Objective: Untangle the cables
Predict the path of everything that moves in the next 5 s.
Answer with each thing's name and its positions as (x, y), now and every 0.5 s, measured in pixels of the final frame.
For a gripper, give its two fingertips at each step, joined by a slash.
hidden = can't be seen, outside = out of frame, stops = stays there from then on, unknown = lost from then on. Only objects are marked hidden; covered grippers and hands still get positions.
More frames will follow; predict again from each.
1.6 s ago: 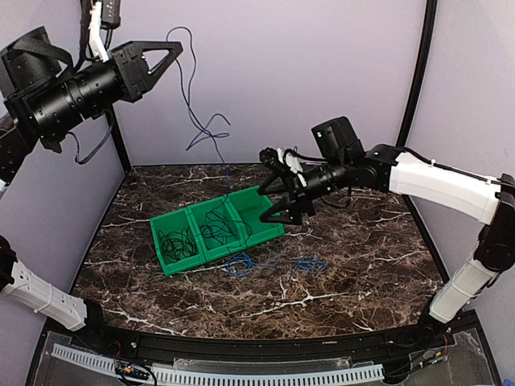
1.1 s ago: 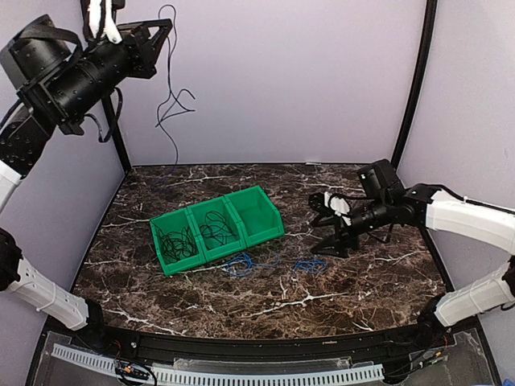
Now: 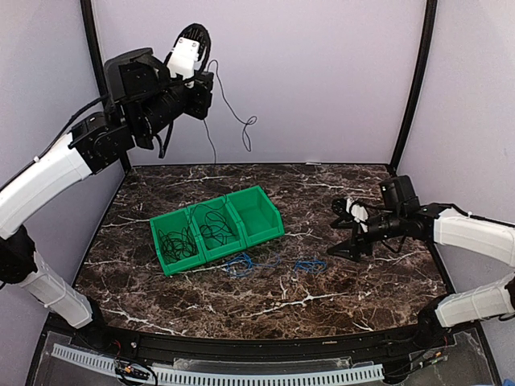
dark blue cable: (224, 141) (221, 123) (225, 146) (215, 197) (213, 217) (220, 217) (228, 212) (235, 207) (234, 206) (232, 206) (237, 189)
robot's left gripper: (211, 75)/(212, 76) (216, 66)/(217, 66) (222, 72)/(223, 72) (201, 142)/(202, 142) (208, 175)/(209, 176) (239, 187)/(240, 188) (221, 182)/(221, 182) (245, 177)/(246, 178) (223, 171)/(223, 171) (242, 158)/(242, 158) (241, 133)/(242, 133)
robot's right gripper: (328, 251)/(332, 226) (328, 252)/(332, 227) (328, 252)/(332, 227) (328, 258)/(331, 233) (328, 258)/(331, 234) (328, 260)/(331, 236) (328, 261)/(330, 237) (328, 261)/(330, 237) (328, 263)/(330, 240) (327, 263)/(329, 240) (325, 267)/(327, 245)

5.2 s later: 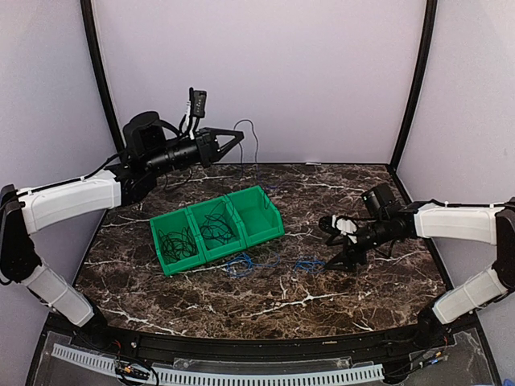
dark blue cable: (248, 186) (229, 204) (215, 219) (214, 223) (215, 227) (216, 229) (216, 230) (216, 229) (216, 226) stops
light blue cable: (243, 264) (243, 264) (243, 264) (243, 264) (243, 264) (243, 264) (243, 264) (243, 264) (243, 264) (244, 265) (266, 269)
robot's left gripper: (241, 136)/(242, 136) (223, 178)/(223, 178) (184, 173)/(185, 173) (199, 200)/(200, 200) (231, 197)/(232, 197) (223, 209)/(223, 209) (214, 215)/(215, 215) (215, 217)/(224, 218) (190, 193)/(211, 198) (206, 197)/(222, 205) (226, 243)/(240, 253)
robot's right gripper: (325, 267)/(327, 245) (325, 269)/(327, 246) (325, 270)/(326, 247) (325, 270)/(326, 247) (325, 270)/(326, 247) (325, 270)/(326, 247) (324, 271)/(326, 248) (306, 246)/(309, 226) (278, 262)/(281, 246) (275, 250)/(275, 249) (283, 238)/(283, 237)

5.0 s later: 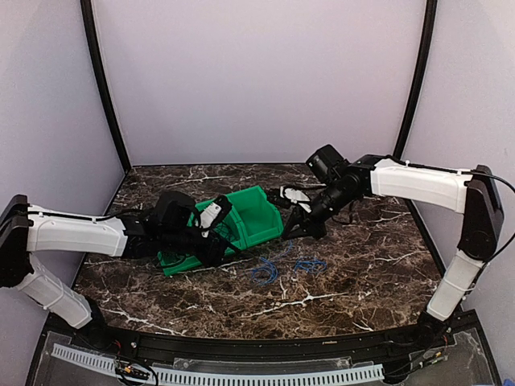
light blue cable: (266, 269) (267, 270) (268, 269) (277, 251) (289, 228) (286, 207) (268, 190) (250, 185) (251, 211) (251, 218) (251, 222)
robot's left gripper: (226, 243)/(240, 253) (239, 267)/(251, 280) (253, 268)/(256, 271) (240, 268)/(241, 268) (215, 269)/(215, 269) (201, 264)/(202, 264) (230, 182)/(230, 182) (232, 161)/(233, 161) (245, 172)/(245, 172) (248, 186)/(248, 186) (249, 206)/(256, 206)
robot's right gripper: (283, 238)/(283, 237) (284, 242)/(284, 241) (285, 244)/(285, 244) (306, 213)/(306, 213) (359, 153)/(359, 153) (374, 138)/(374, 138) (321, 149)/(321, 149) (271, 171)/(271, 171) (263, 199)/(265, 197) (283, 171)/(291, 165) (323, 200)/(330, 192)

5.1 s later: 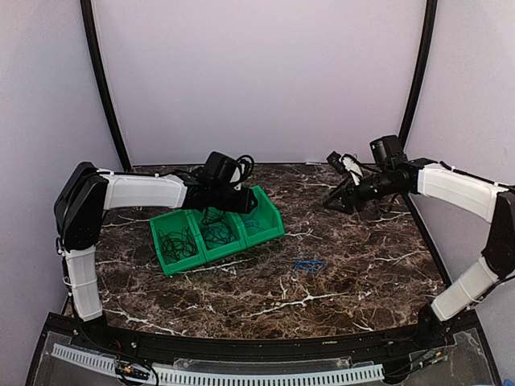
light blue cable: (310, 265) (310, 265) (310, 265) (310, 265) (310, 265) (311, 263) (313, 258) (313, 258) (314, 257) (314, 251) (311, 243)
robot's left gripper: (247, 203)/(256, 204) (247, 177)/(262, 182) (271, 250)/(281, 260) (286, 273)/(295, 280) (287, 275)/(295, 278) (296, 269)/(299, 270) (294, 270)/(295, 270) (277, 267)/(284, 269) (277, 267)/(285, 269) (278, 262)/(290, 266) (292, 229)/(309, 234)
robot's right gripper: (324, 205)/(331, 196) (328, 226)/(333, 214) (323, 254)/(325, 241) (320, 260)/(321, 247) (320, 260)/(321, 247) (315, 267)/(316, 254) (316, 253)/(318, 249) (322, 241)/(324, 235) (320, 254)/(322, 248) (320, 249)/(320, 249) (313, 233)/(313, 233)

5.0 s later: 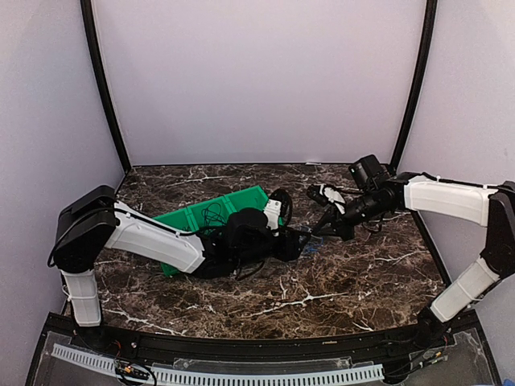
light blue cable: (311, 243) (308, 243) (312, 224) (325, 210) (304, 200) (287, 189) (267, 191) (256, 210) (255, 218) stops
robot's left gripper: (292, 231)/(309, 236) (292, 226)/(307, 230) (285, 220)/(295, 222) (257, 226)/(266, 227) (234, 221)/(246, 223) (198, 216)/(214, 218) (173, 223)/(189, 224) (166, 227)/(183, 227) (160, 227)/(177, 227) (148, 226)/(171, 225) (142, 216)/(170, 217)
robot's right gripper: (313, 233)/(313, 233) (314, 230)/(314, 230) (321, 217)/(321, 217) (346, 177)/(346, 176) (329, 180)/(329, 180) (303, 171)/(303, 170) (274, 164)/(274, 164) (261, 183)/(261, 183) (257, 207)/(259, 205) (265, 188)/(272, 179) (315, 187)/(326, 171)

